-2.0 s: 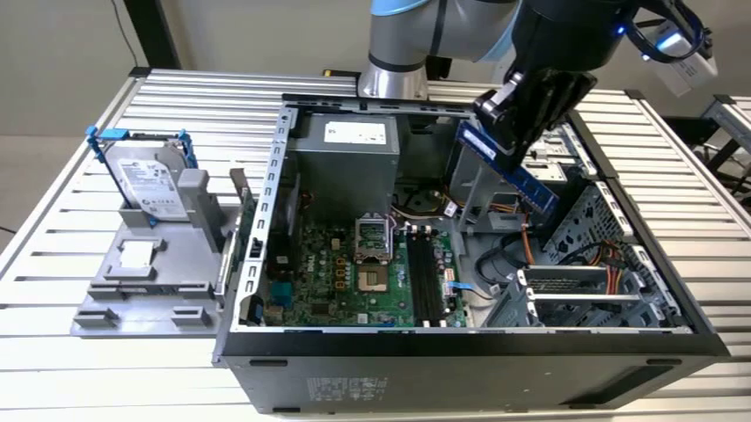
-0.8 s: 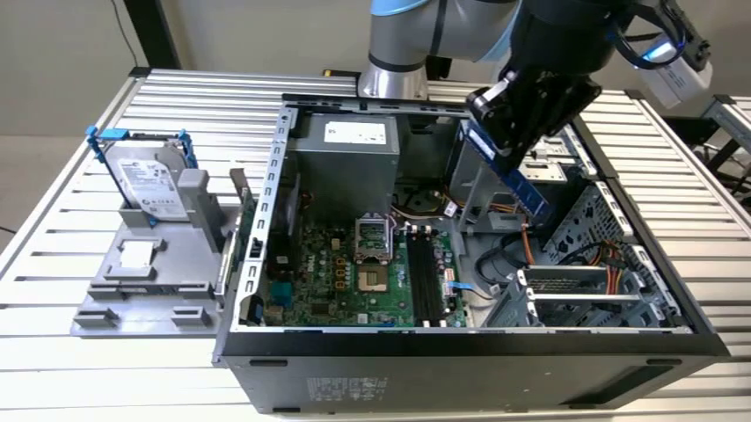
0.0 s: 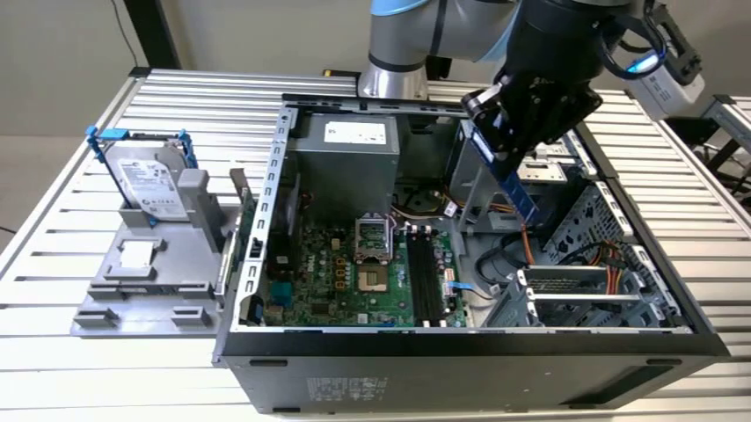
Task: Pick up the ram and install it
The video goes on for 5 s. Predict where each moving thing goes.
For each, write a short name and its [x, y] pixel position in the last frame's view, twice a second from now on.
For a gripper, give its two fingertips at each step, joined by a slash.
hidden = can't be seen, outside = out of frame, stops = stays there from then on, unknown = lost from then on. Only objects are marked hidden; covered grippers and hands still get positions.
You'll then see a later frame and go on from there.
blue RAM stick: [503, 175] [501, 178] [499, 182] [498, 185] [491, 192] [485, 199] [480, 206] [478, 213] [475, 220] [471, 226] [466, 232]
gripper: [502, 172]/[502, 172] [500, 176]/[500, 176] [499, 178]/[499, 178] [496, 184]/[496, 184] [491, 190]/[491, 190] [483, 196]/[483, 196] [479, 201]/[479, 201] [476, 207]/[476, 207] [473, 212]/[473, 212] [471, 218]/[471, 218] [466, 223]/[466, 223]

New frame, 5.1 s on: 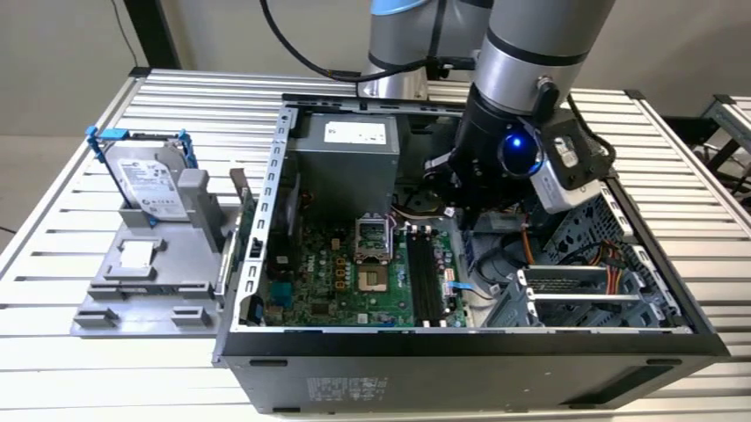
blue RAM stick: [465, 233] [456, 240] [452, 246] [451, 251] [449, 256] [448, 259] [446, 262] [445, 266] [444, 269] stops
gripper: [464, 224]/[464, 224] [453, 229]/[453, 229] [450, 235]/[450, 235] [450, 238]/[450, 238] [449, 245]/[449, 245] [447, 249]/[447, 249] [446, 253]/[446, 253] [444, 257]/[444, 257] [443, 259]/[443, 259] stops

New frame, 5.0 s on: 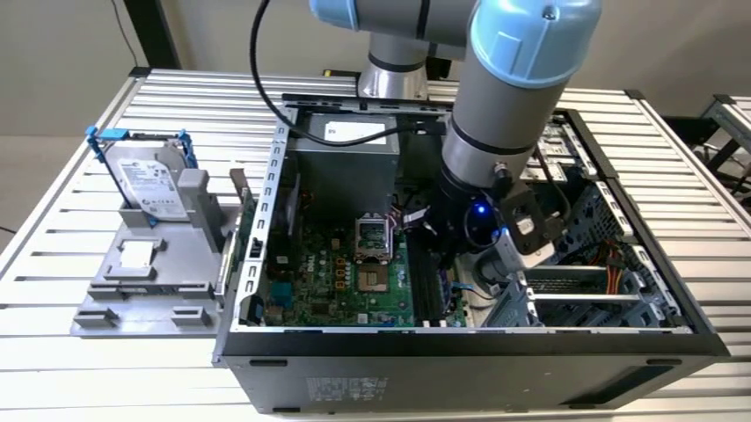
gripper: [442, 264]/[442, 264] [441, 265]/[441, 265] [440, 266]/[440, 266] [439, 268]/[439, 268] [439, 268]/[439, 268] [439, 268]/[439, 268] [438, 268]/[438, 268] [437, 269]/[437, 269] [437, 271]/[437, 271] [471, 265]/[407, 264] [476, 256]/[409, 255]

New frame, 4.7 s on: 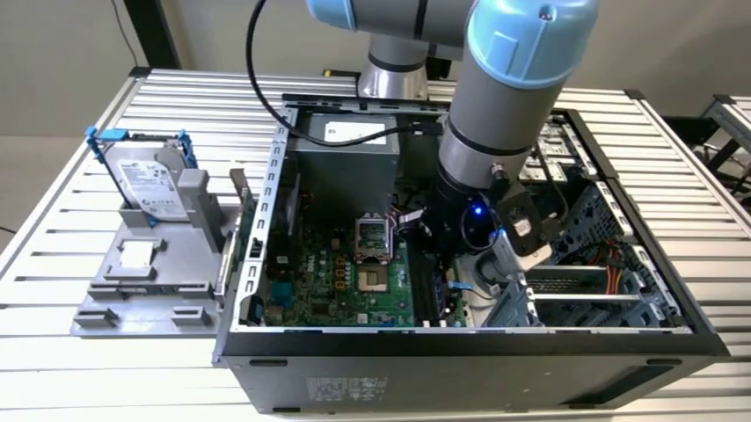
gripper: [473, 261]/[408, 260] [441, 261]/[441, 261] stops

